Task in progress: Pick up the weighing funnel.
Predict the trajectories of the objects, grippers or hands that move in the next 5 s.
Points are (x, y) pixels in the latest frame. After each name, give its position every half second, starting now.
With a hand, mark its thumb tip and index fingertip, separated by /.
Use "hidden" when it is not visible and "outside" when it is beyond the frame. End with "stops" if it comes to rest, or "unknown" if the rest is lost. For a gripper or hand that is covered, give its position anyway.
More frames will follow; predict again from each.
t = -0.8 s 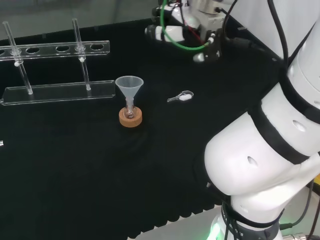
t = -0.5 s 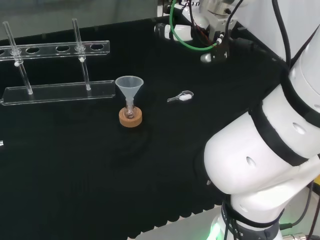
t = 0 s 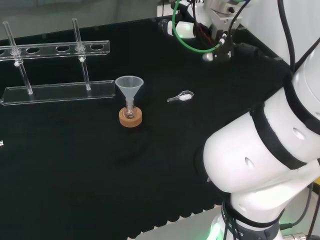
white and black robot hand: (161, 26)/(173, 5) (183, 42)/(190, 16) (191, 55)/(195, 27) (193, 64)/(194, 34) (190, 72)/(189, 48) (188, 79)/(185, 55) (185, 85)/(181, 63) (183, 92)/(179, 69) (179, 96)/(177, 75) (177, 99)/(175, 78) (177, 99)/(175, 79)

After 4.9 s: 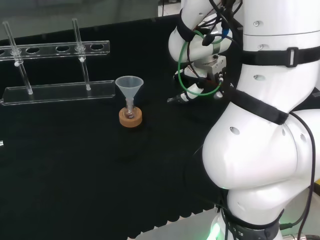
small glass weighing funnel with white powder: (182, 97) (182, 97) (182, 97) (182, 97) (182, 97) (182, 97) (182, 96) (182, 94) (183, 89) (184, 83) (183, 73)
white and black robot hand: (177, 99)/(174, 79) (178, 100)/(177, 81) (180, 101)/(179, 84) (181, 101)/(181, 86) (182, 100)/(184, 86) (179, 101)/(182, 89) (178, 102)/(182, 90) (178, 101)/(182, 89) (179, 95)/(183, 84) (179, 88)/(184, 78) (179, 79)/(183, 68)

